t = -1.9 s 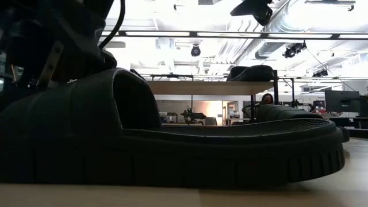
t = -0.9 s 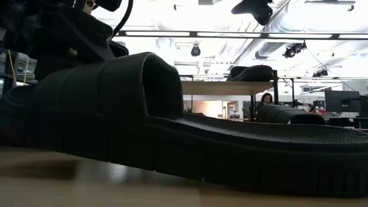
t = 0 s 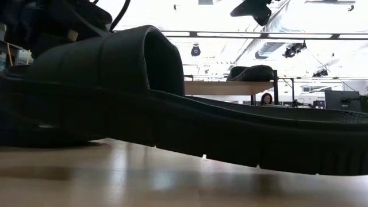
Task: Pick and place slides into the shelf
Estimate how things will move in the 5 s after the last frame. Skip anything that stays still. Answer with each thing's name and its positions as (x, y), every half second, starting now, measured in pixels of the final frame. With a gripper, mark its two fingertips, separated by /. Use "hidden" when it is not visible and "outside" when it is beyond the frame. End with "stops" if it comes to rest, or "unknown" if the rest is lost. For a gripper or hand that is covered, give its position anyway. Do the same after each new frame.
black slide sandal: (181, 106) (200, 19) (129, 2) hidden hidden hidden hidden hidden hidden hidden hidden
robot's left gripper: (117, 56)/(117, 54) (141, 3)/(141, 3) outside outside outside outside outside outside outside outside outside
robot's right gripper: outside/(230, 13) outside/(224, 5) outside outside outside outside outside outside outside outside outside

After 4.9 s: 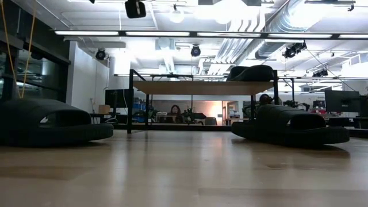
black slide sandal: hidden hidden (214, 6) (206, 15) (219, 9) (228, 4) (230, 2) (231, 7) (233, 13) (226, 27) (220, 38)
robot's right gripper: outside outside (223, 5)/(223, 5) (215, 21)/(215, 21) (226, 16)/(226, 16) (237, 3)/(237, 3) outside outside (236, 15)/(236, 15) (229, 32)/(229, 32) (223, 45)/(223, 45)

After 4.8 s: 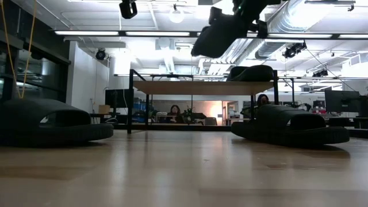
black slide sandal: (221, 35) (218, 44) (219, 52) (221, 58) (218, 64) (222, 67) (223, 67) (221, 66) (224, 68) (223, 71) (223, 73)
wooden shelf with black metal frame: (203, 97) (203, 97) (203, 97) (203, 97) (203, 97) (203, 97) (206, 97) (208, 97) (208, 97) (210, 97) (212, 97)
robot's right gripper: (224, 40)/(224, 40) (222, 50)/(222, 50) (225, 59)/(225, 59) (227, 62)/(227, 62) (221, 70)/(221, 70) (226, 71)/(226, 71) (229, 72)/(229, 72) (225, 70)/(225, 70) (227, 73)/(227, 73) (227, 75)/(230, 74) (225, 68)/(234, 68)

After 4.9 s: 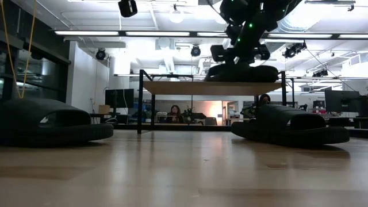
robot's right gripper: (226, 70)/(234, 70) (223, 63)/(232, 64) (223, 69)/(231, 71) (228, 59)/(236, 62) (211, 46)/(216, 52) (205, 52)/(208, 58) (200, 58)/(204, 62) (194, 62)/(197, 66) (202, 71)/(205, 74) (210, 65)/(213, 67) (202, 51)/(204, 56)

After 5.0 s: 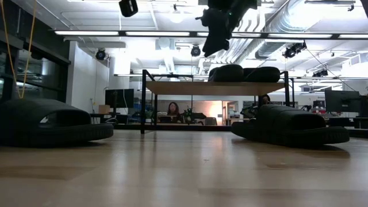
robot's right gripper: (202, 51)/(204, 56) (204, 62)/(204, 66) (206, 65)/(206, 69) (218, 71)/(218, 74) (236, 76)/(235, 78) (230, 76)/(231, 77) (205, 67)/(207, 70) (201, 80)/(203, 82) (210, 78)/(212, 80) (195, 66)/(198, 71) (178, 46)/(180, 55)

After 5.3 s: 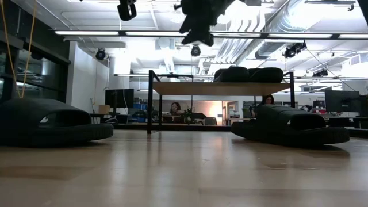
black slide sandal: (289, 127) (289, 127) (289, 127) (289, 127) (289, 127) (289, 127) (289, 127) (289, 127) (287, 127) (277, 126) (269, 126)
robot's left gripper: outside outside outside (156, 0)/outside outside (156, 0)/outside (156, 1)/outside (158, 5)/outside stops
robot's right gripper: (181, 32)/(182, 42) (211, 12)/(210, 22) (241, 10)/(238, 20) outside/(242, 3) (279, 25)/(280, 30) (296, 68)/(299, 70) (303, 93)/(305, 92) (311, 108)/(309, 104) (312, 124)/(310, 117) (291, 120)/(292, 112) (278, 123)/(278, 115)

